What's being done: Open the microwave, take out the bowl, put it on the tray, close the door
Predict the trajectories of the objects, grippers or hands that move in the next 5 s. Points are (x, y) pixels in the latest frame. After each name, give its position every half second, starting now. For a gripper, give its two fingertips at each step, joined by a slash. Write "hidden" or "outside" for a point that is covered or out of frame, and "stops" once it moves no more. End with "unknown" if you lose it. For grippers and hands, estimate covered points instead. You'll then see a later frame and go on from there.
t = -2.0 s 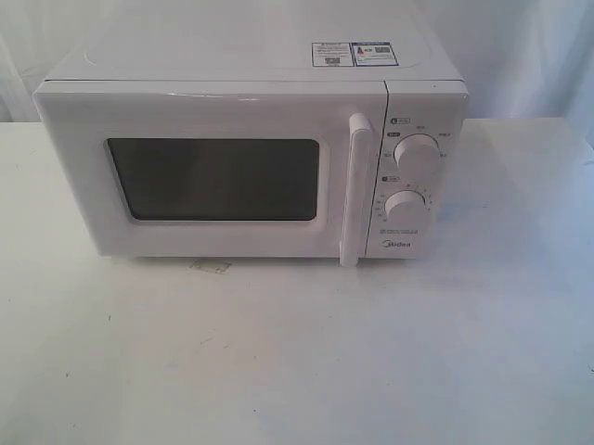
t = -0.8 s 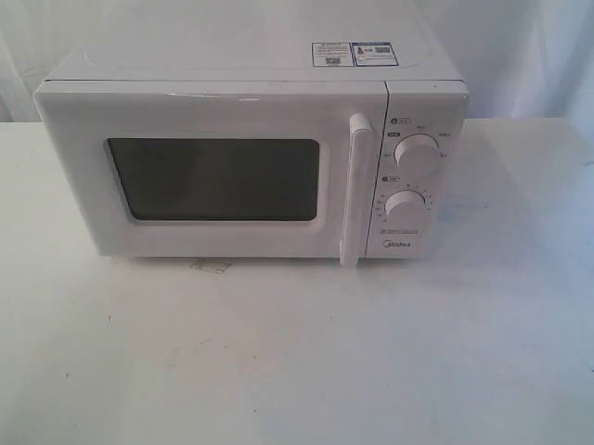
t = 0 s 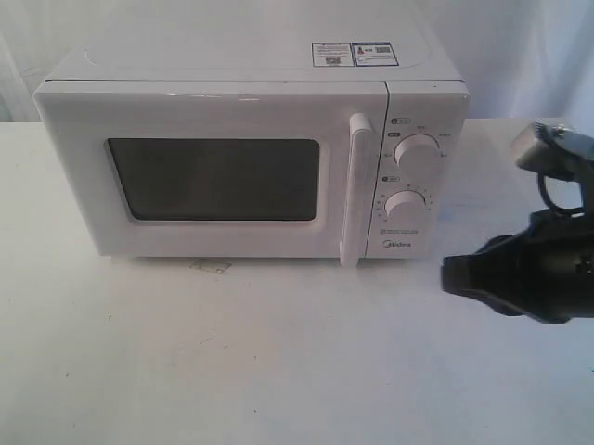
robot's right gripper: (458, 276)/(458, 276) (352, 244)/(356, 239) (336, 228)/(372, 183) (336, 206)/(373, 169) (325, 200)/(359, 166) (323, 194)/(346, 171) (331, 176)/(331, 176) (358, 175)/(359, 175) (350, 213)/(383, 169) (348, 188)/(385, 152) (330, 177)/(361, 147)

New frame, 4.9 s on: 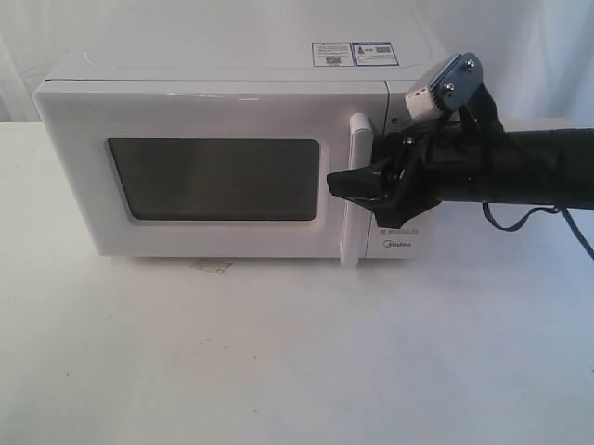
robot's right gripper: (333, 181)/(365, 152) (329, 175)/(360, 146) (323, 181)/(348, 156) (321, 180)/(347, 155) (320, 177)/(345, 155) (325, 174)/(351, 156) (333, 181)/(354, 164) (336, 188)/(357, 170) (317, 209)/(318, 207) (319, 222)/(319, 222) (343, 227)/(346, 223)

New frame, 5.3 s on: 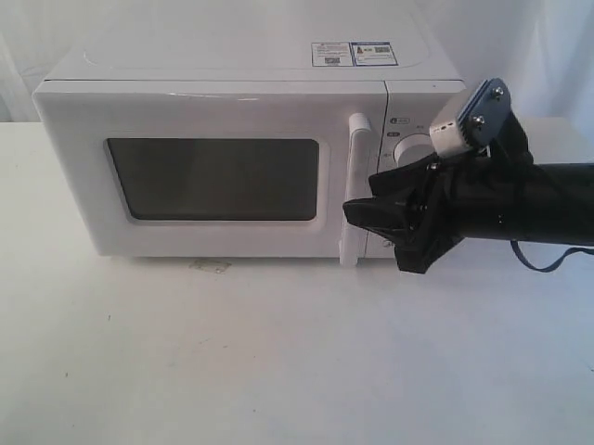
robot's right gripper: (348, 213)/(372, 186) (340, 218)/(360, 182) (354, 197)/(378, 164) (344, 186)/(368, 158) (328, 181)/(352, 157) (332, 176)/(353, 158) (342, 167)/(354, 161) (335, 172)/(347, 165) (334, 178)/(345, 171) (332, 182)/(343, 175) (328, 187)/(338, 179)

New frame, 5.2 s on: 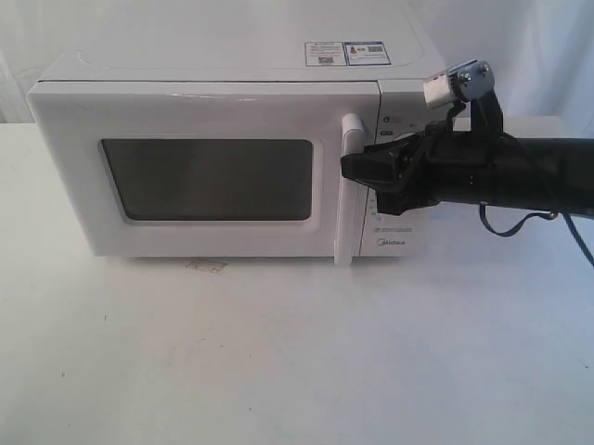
white microwave door: (209, 172) (209, 172) (210, 172) (210, 180) (201, 206) (187, 218) (131, 245) (74, 272) (51, 283) stops
robot's right gripper: (326, 187)/(337, 179) (325, 192)/(337, 182) (332, 200)/(344, 190) (334, 205)/(347, 195) (287, 252)/(294, 242) (280, 291)/(300, 247) (343, 254)/(363, 225) (343, 253)/(362, 235) (277, 275)/(299, 246) (202, 283)/(219, 238) (177, 381)/(199, 335)

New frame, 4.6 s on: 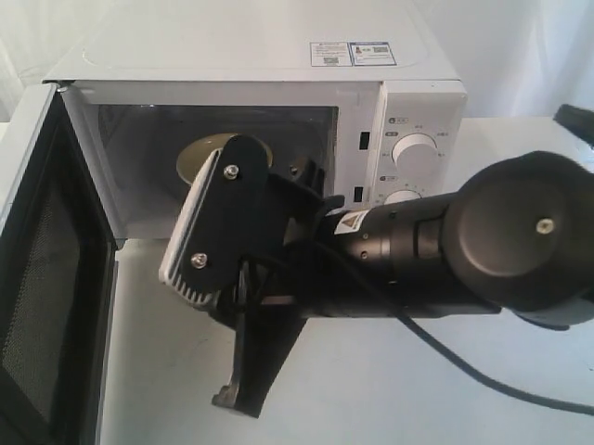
cream patterned bowl: (225, 169) (225, 169) (225, 169) (225, 169) (225, 169) (225, 169) (225, 169) (225, 169) (226, 146) (257, 201) (428, 251)
robot's right gripper: (190, 300)/(209, 255) (182, 397)/(202, 348) (253, 321)/(268, 279) (228, 283)/(232, 244) (219, 242)/(218, 204) (219, 232)/(219, 192) (220, 216)/(221, 178) (219, 215)/(221, 182) (211, 195)/(212, 189) (206, 258)/(208, 249) (386, 315)/(390, 306)

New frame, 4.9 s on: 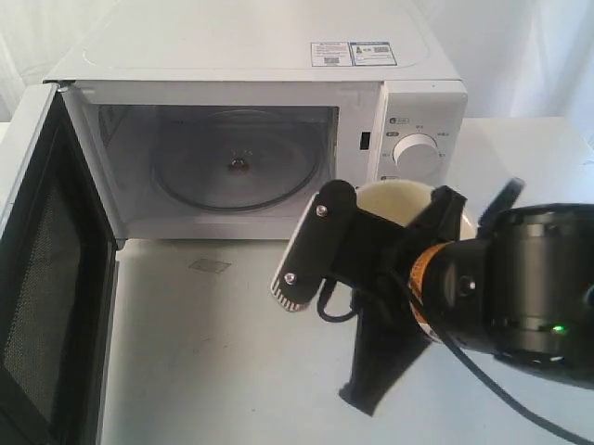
cream patterned bowl: (407, 235) (494, 302) (503, 319) (494, 332) (494, 337) stops
robot's right gripper: (360, 291)/(364, 283) (468, 371)/(472, 363) (476, 370)/(481, 363) (445, 368)/(450, 361) (454, 371)/(459, 365) (442, 379)/(454, 364) (442, 346)/(479, 312) (440, 287)/(484, 272) (383, 316)/(392, 311) (393, 351)/(393, 351) (390, 366)/(390, 366)

